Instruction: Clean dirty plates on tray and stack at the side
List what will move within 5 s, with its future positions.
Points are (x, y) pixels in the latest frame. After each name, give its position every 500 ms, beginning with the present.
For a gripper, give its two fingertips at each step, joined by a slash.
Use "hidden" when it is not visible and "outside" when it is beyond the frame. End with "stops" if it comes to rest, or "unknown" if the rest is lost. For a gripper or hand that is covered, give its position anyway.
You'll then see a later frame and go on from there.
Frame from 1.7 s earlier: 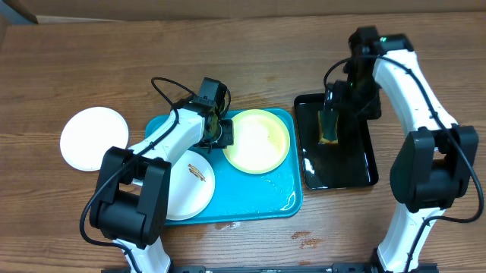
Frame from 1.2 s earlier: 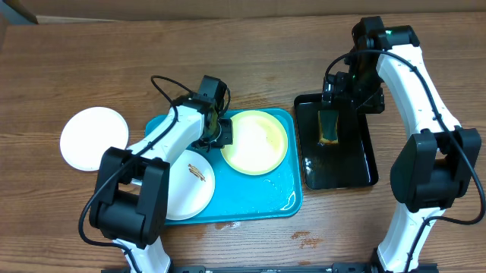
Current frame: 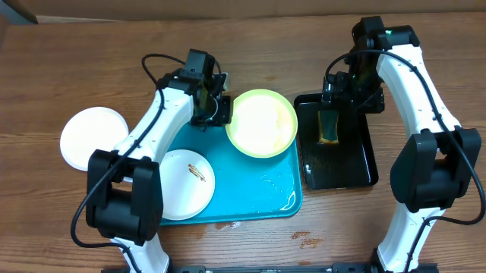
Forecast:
yellow plate: (261, 124) (280, 117) (309, 114) (341, 112) (341, 110) (336, 118) (228, 96) (144, 91) (122, 111) (101, 132) (96, 136)
robot's left gripper: (229, 119)/(229, 119) (247, 109)/(247, 109) (264, 91)/(264, 91) (314, 90)/(314, 90) (318, 85)/(318, 85) (322, 96)/(323, 96) (218, 81)/(218, 81) (47, 142)/(47, 142) (65, 163)/(65, 162) (79, 171)/(90, 149) (153, 154)/(169, 143)
robot's right gripper: (323, 105)/(359, 112) (322, 93)/(356, 99) (367, 73)/(395, 92) (392, 73)/(416, 96) stops

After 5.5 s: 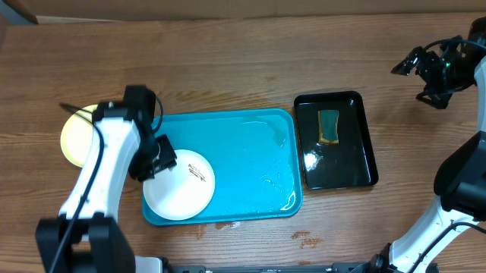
white plate with brown stain: (179, 185) (179, 185) (179, 185) (196, 171) (215, 156) (214, 156) (216, 155) (222, 150) (227, 149) stops
robot's left gripper: (154, 178)/(169, 171) (141, 206)/(150, 198) (147, 206)/(153, 201) (164, 182)/(166, 180) (195, 159)/(199, 157) (178, 156)/(188, 152) (182, 168)/(189, 165) (189, 147)/(191, 147) (192, 148)/(197, 148) (195, 158)/(203, 157) (194, 156)/(205, 154)
robot's right gripper: (392, 73)/(416, 96) (392, 73)/(416, 96) (392, 73)/(416, 96) (392, 73)/(416, 96) (392, 73)/(416, 96) (392, 73)/(416, 96) (392, 73)/(416, 96) (392, 73)/(416, 96) (392, 73)/(416, 96) (389, 72)/(412, 96) (323, 105)/(357, 115)

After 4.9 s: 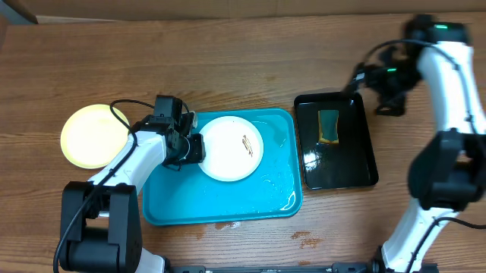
green and yellow sponge: (328, 127) (328, 127) (328, 127) (328, 131) (329, 130) (329, 131) (328, 130) (328, 130) (330, 129) (334, 132) (336, 135)
robot's right gripper: (337, 99)/(369, 113) (323, 111)/(347, 112) (319, 133)/(338, 134) (328, 141)/(329, 141) (311, 117)/(343, 119) (321, 121)/(329, 122) (311, 116)/(343, 118) (314, 129)/(334, 131) (326, 115)/(326, 115) (333, 129)/(333, 129) (334, 132)/(335, 132)

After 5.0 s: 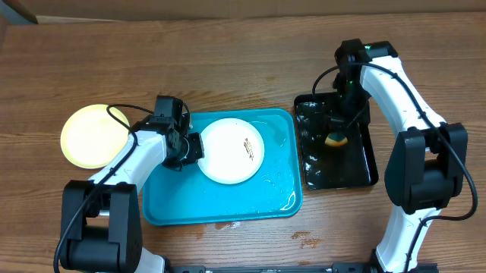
green and yellow sponge: (336, 135) (334, 140) (335, 142) (312, 136) hidden hidden hidden (232, 125) hidden (232, 118) (231, 121)
robot's right gripper: (334, 132)/(335, 132) (333, 137)/(333, 137) (341, 141)/(341, 141) (306, 135)/(306, 135) (242, 134)/(242, 134) (222, 114)/(222, 114) (222, 110)/(222, 110) (231, 106)/(231, 106) (239, 110)/(239, 110) (241, 101)/(241, 101) (233, 103)/(234, 103)

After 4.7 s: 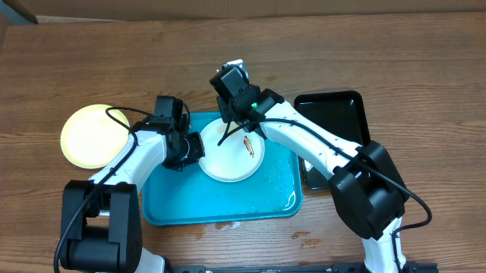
green and yellow sponge: (232, 118) (231, 124) (232, 127) hidden hidden hidden hidden hidden (221, 127) (221, 136) hidden
robot's right gripper: (237, 100)/(237, 100) (235, 110)/(235, 110) (240, 116)/(240, 116) (236, 104)/(236, 104) (228, 113)/(228, 113) (226, 113)/(226, 113) (240, 110)/(240, 110) (232, 87)/(233, 87) (223, 120)/(223, 120) (222, 132)/(222, 132) (219, 123)/(219, 123)

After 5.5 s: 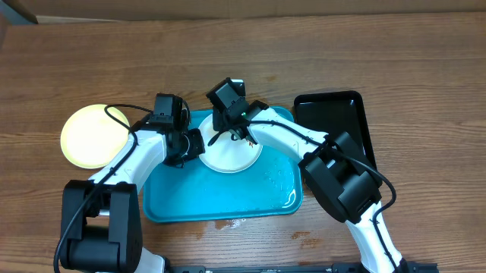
white plate with brown stain: (229, 141) (231, 132) (258, 127) (260, 130) (258, 132) (251, 139) (242, 140) (240, 139) stops
green and yellow sponge: hidden hidden hidden (260, 96) (270, 117) (258, 124) (253, 127) (251, 125) (250, 123) stops
teal tray: (222, 164) (225, 155) stops
robot's left gripper: (197, 152)/(197, 152) (200, 148)/(200, 148) (198, 151)/(198, 151) (220, 141)/(227, 139) (232, 145)/(232, 145) (217, 139)/(217, 138) (208, 139)/(209, 139) (205, 137)/(205, 137) (206, 135)/(206, 135) (203, 135)/(203, 135) (205, 139)/(206, 139)
robot's right gripper: (230, 116)/(230, 116) (243, 107)/(243, 107) (239, 77)/(239, 77) (271, 101)/(274, 101) (271, 110)/(274, 109) (258, 116)/(264, 115) (238, 112)/(257, 106) (240, 129)/(256, 125) (240, 127)/(253, 124) (239, 120)/(255, 117) (238, 118)/(252, 115)

